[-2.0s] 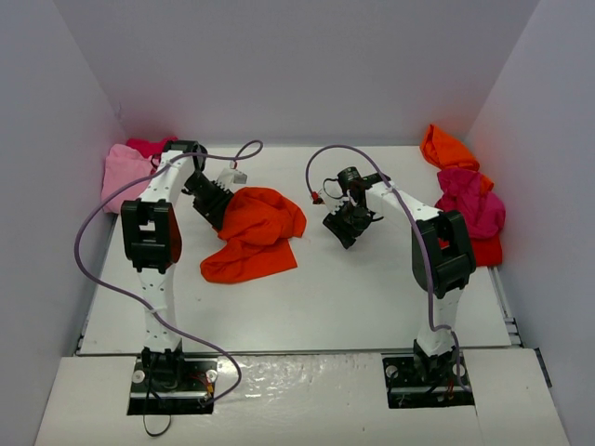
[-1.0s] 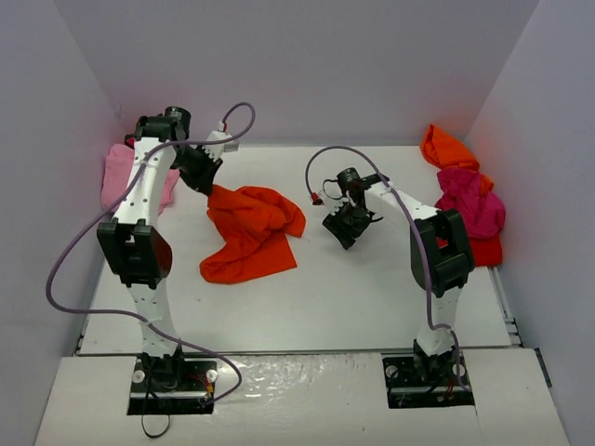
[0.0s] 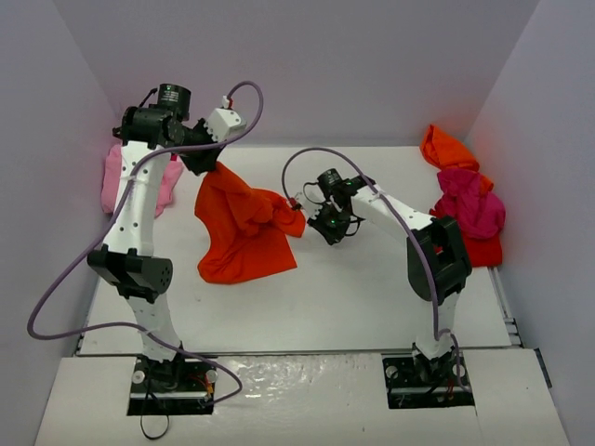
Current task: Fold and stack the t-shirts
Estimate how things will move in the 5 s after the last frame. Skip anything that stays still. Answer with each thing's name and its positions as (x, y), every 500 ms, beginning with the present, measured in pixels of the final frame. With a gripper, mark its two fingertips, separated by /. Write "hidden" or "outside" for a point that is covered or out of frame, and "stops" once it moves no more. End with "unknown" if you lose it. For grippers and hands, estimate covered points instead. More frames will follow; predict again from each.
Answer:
orange-red t-shirt: (244, 229) (247, 231) (250, 232) (269, 234) (284, 233) (285, 234) (278, 238) (261, 243) (249, 248) (255, 251) (263, 249)
robot's left gripper: (213, 169)/(214, 170) (215, 170)/(216, 172) (214, 169)/(216, 170) (199, 166)/(201, 167) (192, 162)/(193, 164) (176, 163)/(178, 164) (169, 192)/(170, 193) (139, 219)/(140, 220) (123, 232)/(124, 233) (134, 234)/(136, 235) (201, 195)/(202, 197)
robot's right gripper: (328, 244)/(329, 242) (284, 255)/(285, 252) (273, 262)/(274, 260) (339, 275)/(340, 273) (387, 303)/(388, 302) (395, 308)/(396, 307) (371, 250)/(374, 239) (327, 228)/(330, 218) (293, 222)/(296, 211) (263, 220)/(263, 206) (281, 207)/(283, 196)

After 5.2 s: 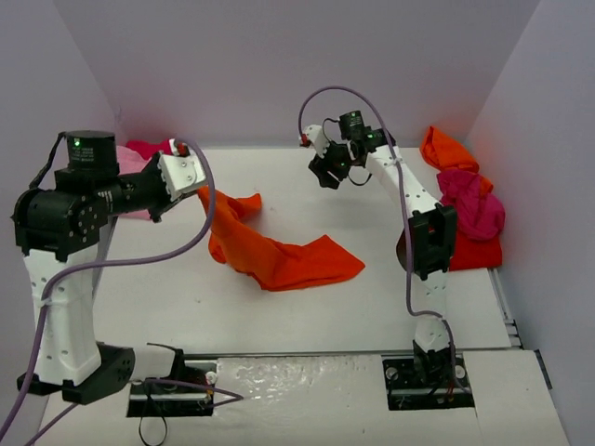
orange-red t-shirt: (266, 247) (259, 261) (256, 265) (254, 268) (253, 265) (252, 260) (251, 257) (250, 255) (249, 254) stops
robot's left gripper: (197, 189)/(198, 192) (191, 250)/(191, 252) (171, 262)/(172, 264) (170, 262)/(171, 264) (171, 263)/(172, 265) (172, 263)/(173, 265) (172, 263)/(173, 265) (169, 257)/(170, 259) (163, 247)/(164, 249) (155, 233)/(156, 235) (146, 222)/(148, 224)
robot's right gripper: (319, 184)/(325, 170) (268, 216)/(269, 195) (258, 243)/(257, 227) (238, 268)/(235, 250) (237, 263)/(235, 251) (231, 254)/(231, 245) (225, 252)/(225, 245) (224, 254)/(224, 248) (226, 252)/(226, 246) (241, 222)/(242, 215) (246, 212)/(247, 210)

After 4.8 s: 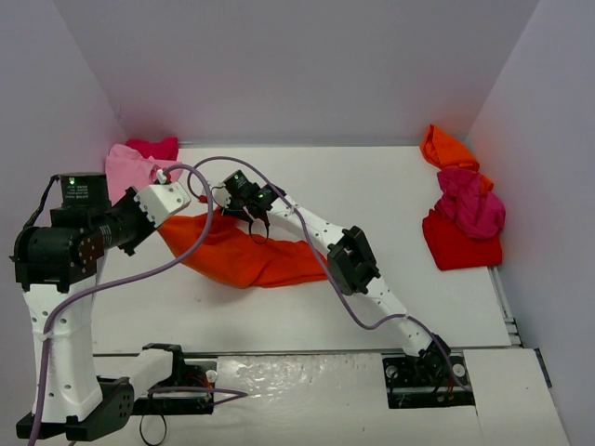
orange-red t-shirt: (249, 251) (249, 247) (275, 190) (286, 164) (282, 198) (271, 247) (269, 258) stops
robot's left gripper: (148, 224)/(150, 226) (144, 222)/(146, 224) (161, 184)/(163, 186) (139, 147)/(142, 149) (134, 161)/(137, 163) (147, 198)/(149, 201) (140, 223)/(141, 225) (137, 224)/(138, 226) stops
robot's right gripper: (245, 215)/(247, 209) (257, 207)/(258, 205) (346, 112)/(348, 110) (402, 68)/(405, 66) (391, 107)/(393, 104) (330, 214)/(331, 212) (311, 226)/(321, 203) (329, 227)/(338, 209) (324, 235)/(329, 220) (326, 230)/(330, 215) (331, 235)/(334, 222)

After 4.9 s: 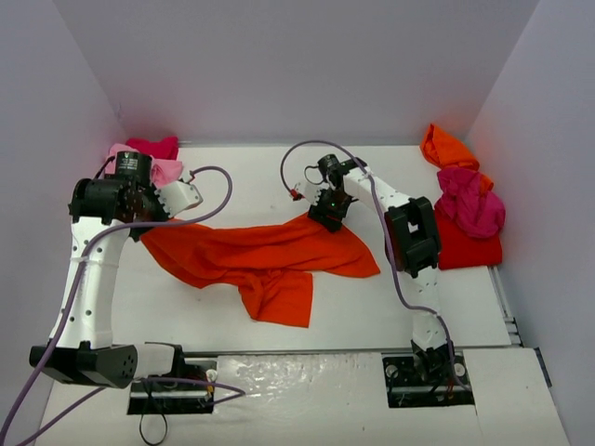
orange-red t-shirt: (266, 260) (266, 261) (265, 259) (260, 248) (258, 186) (252, 169) (267, 226) (291, 253) (293, 254) (293, 241) (294, 231)
robot's left gripper: (137, 227)/(138, 229) (137, 227)/(138, 229) (136, 228)/(137, 230) (135, 193)/(137, 195) (100, 132)/(103, 134) (62, 165)/(66, 167) (98, 166)/(102, 168) (193, 162)/(195, 163) (207, 175)/(208, 176) (197, 150)/(198, 152) (194, 145)/(195, 147)
robot's right gripper: (331, 233)/(335, 219) (330, 233)/(332, 226) (328, 223)/(329, 221) (340, 197)/(340, 194) (415, 89)/(419, 87) (442, 105)/(446, 103) (435, 145)/(438, 143) (378, 166)/(380, 164) (363, 167)/(365, 165) (368, 153)/(370, 151) (379, 150)/(380, 149)

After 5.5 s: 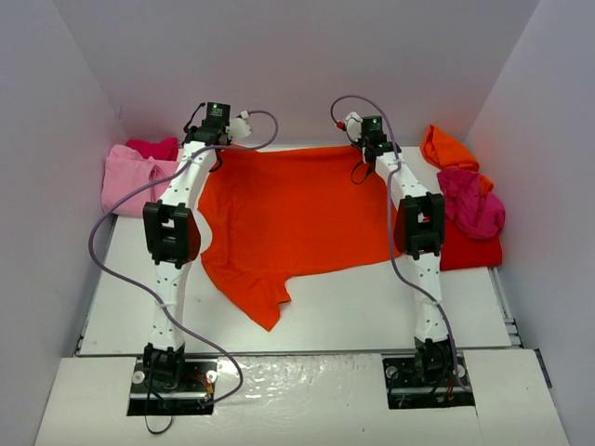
orange-red t-shirt: (295, 221) (295, 230) (295, 238) (294, 239) (294, 239) (294, 239) (293, 238) (293, 235) stops
robot's left gripper: (198, 144)/(198, 145) (205, 147)/(205, 149) (203, 205)/(203, 208) (202, 200)/(206, 217) (228, 197)/(229, 198) (223, 199)/(224, 200) (212, 216)/(213, 217) (201, 217)/(201, 218) (200, 209)/(202, 211) (222, 197)/(223, 200) (235, 255)/(235, 259)
robot's right gripper: (379, 149)/(380, 148) (380, 159)/(381, 157) (377, 185)/(386, 168) (384, 205)/(386, 200) (374, 173)/(375, 171) (364, 190)/(365, 189) (369, 191)/(370, 189) (380, 186)/(381, 184) (375, 181)/(392, 161) (381, 178)/(398, 161) (406, 216)/(407, 214)

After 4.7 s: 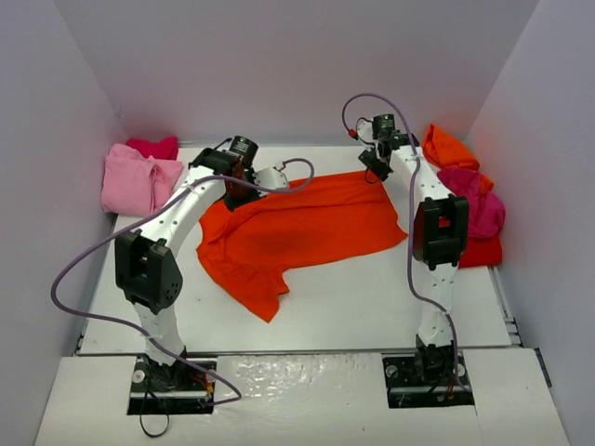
orange-red t-shirt: (290, 231) (290, 231) (290, 233) (291, 239) stops
robot's left gripper: (233, 206)/(235, 210) (238, 262)/(239, 265) (228, 302)/(228, 304) (204, 310)/(205, 310) (195, 303)/(196, 304) (214, 259)/(218, 271) (221, 303)/(224, 316) (237, 301)/(238, 315) (236, 306)/(237, 319) (236, 310)/(236, 324) (240, 315)/(240, 324)
robot's right gripper: (388, 176)/(402, 161) (405, 230)/(406, 229) (395, 244)/(396, 243) (403, 273)/(404, 272) (382, 287)/(383, 285) (396, 243)/(403, 233) (409, 264)/(417, 254) stops

